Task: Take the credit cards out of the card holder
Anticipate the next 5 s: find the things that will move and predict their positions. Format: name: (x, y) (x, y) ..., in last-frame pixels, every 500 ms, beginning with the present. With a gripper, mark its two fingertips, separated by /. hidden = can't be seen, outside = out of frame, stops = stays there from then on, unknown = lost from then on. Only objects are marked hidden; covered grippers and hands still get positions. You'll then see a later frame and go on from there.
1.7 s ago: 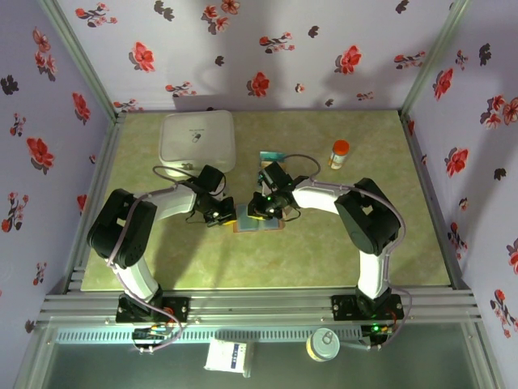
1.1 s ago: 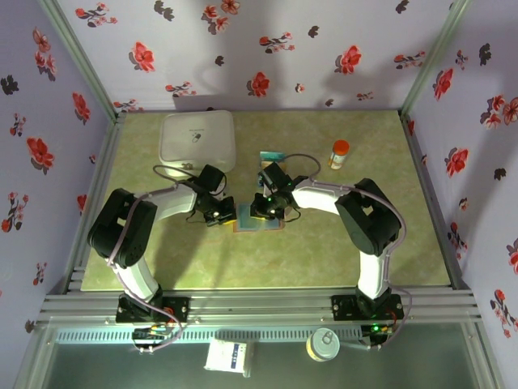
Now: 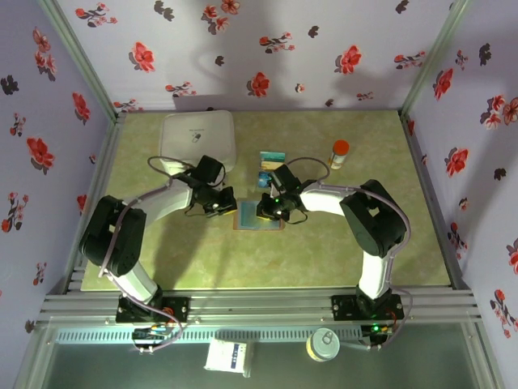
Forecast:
robot's left gripper: (235, 210)/(235, 210) (243, 208)/(244, 208) (245, 212)/(248, 211) (243, 213)/(248, 211) (244, 213)/(249, 211) (246, 212)/(249, 210) (250, 209)/(253, 208) (262, 209)/(265, 208) (268, 206)/(272, 204) (271, 203)/(275, 201) (271, 210)/(275, 208)
robot's right gripper: (259, 215)/(261, 216) (259, 215)/(261, 216) (259, 214)/(260, 215) (259, 214)/(260, 215) (259, 215)/(260, 215) (259, 213)/(261, 214) (265, 206)/(268, 207) (270, 205)/(272, 206) (276, 205)/(278, 206) (279, 206)/(282, 207) (279, 207)/(283, 208)

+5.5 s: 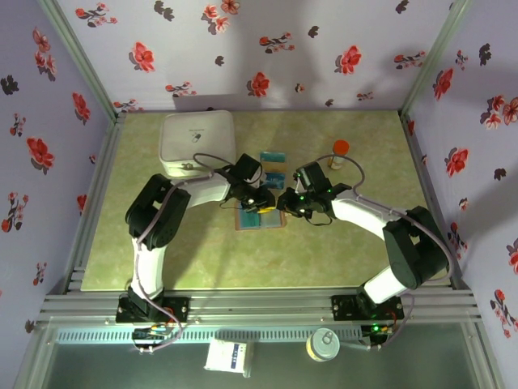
robot's left gripper: (270, 208)/(274, 207) (250, 204)/(252, 203) (244, 215)/(245, 214) (242, 215)/(243, 215) (240, 213)/(240, 213) (239, 216)/(239, 216) (236, 213)/(236, 213) (238, 212)/(238, 212) (240, 216)/(240, 216) stops
robot's right gripper: (279, 207)/(283, 208) (266, 208)/(270, 209) (262, 213)/(266, 215) (266, 217)/(269, 218) (268, 217)/(271, 218) (263, 208)/(267, 209) (258, 205)/(262, 206) (255, 208)/(259, 210) stops

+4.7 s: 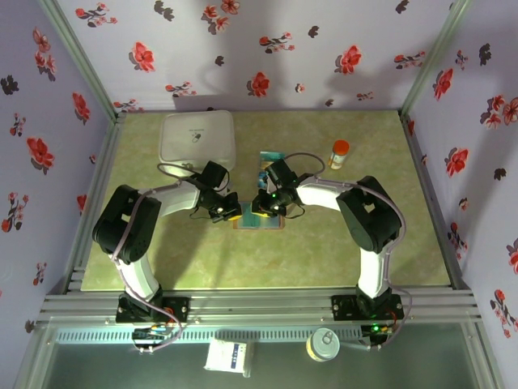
teal credit card: (250, 215) (251, 215) (251, 215) (252, 215) (252, 215) (252, 215) (252, 215) (256, 213) (260, 212) (266, 210) (274, 193)
robot's right gripper: (254, 212)/(258, 213) (254, 209)/(258, 211) (255, 210)/(260, 212) (256, 212)/(262, 214) (255, 213)/(260, 215) (256, 212)/(259, 213) (256, 211)/(259, 212) (259, 209)/(260, 210) (266, 207)/(266, 207) (270, 202)/(270, 202) (276, 192)/(276, 191)

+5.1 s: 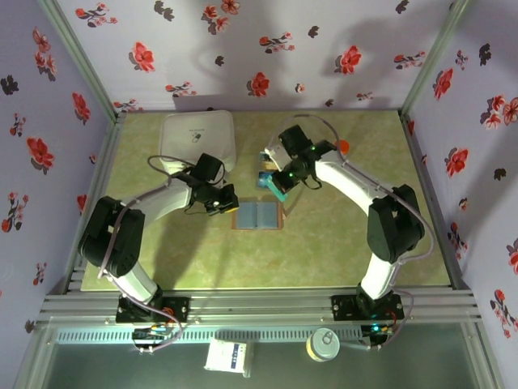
teal credit card: (276, 189) (275, 175) (275, 162) (274, 154) (274, 156) (273, 156) (273, 156) hidden hidden (273, 156) (273, 156)
robot's left gripper: (237, 207)/(237, 207) (230, 209)/(230, 209) (226, 210)/(226, 210) (224, 211)/(224, 210) (224, 212)/(224, 212) (225, 209)/(225, 209) (231, 208)/(231, 208) (236, 213)/(236, 213) (235, 215)/(235, 215) (235, 218)/(235, 217) (234, 220)/(235, 220)
robot's right gripper: (278, 184)/(278, 184) (276, 163)/(276, 163) (276, 151)/(276, 151) (274, 150)/(274, 149) (274, 150)/(275, 147) (275, 155)/(276, 152) (260, 174)/(263, 172) (253, 198)/(256, 199) (248, 209)/(252, 210) (246, 213)/(251, 215) (246, 215)/(250, 217)

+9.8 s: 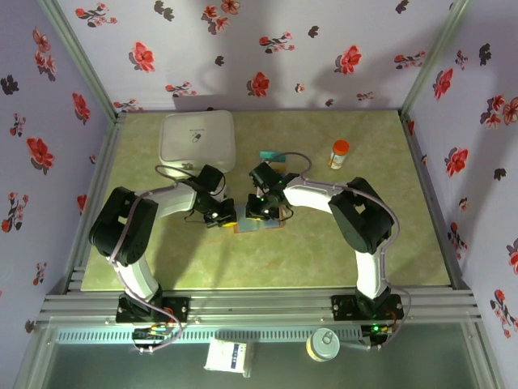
robot's left gripper: (235, 223)/(235, 223) (231, 221)/(231, 221) (230, 211)/(231, 210) (239, 209)/(243, 207) (242, 214)/(245, 212) (237, 214)/(241, 212) (246, 210)/(250, 208) (258, 206)/(261, 204) (265, 213)/(269, 211) (264, 213)/(269, 211) (246, 205)/(250, 203)
robot's right gripper: (250, 216)/(254, 217) (253, 215)/(256, 216) (253, 215)/(256, 216) (253, 215)/(256, 216) (253, 215)/(257, 216) (253, 216)/(257, 217) (253, 213)/(258, 215) (271, 196)/(276, 198) (275, 201)/(280, 203) (275, 201)/(280, 203) (261, 196)/(266, 198)

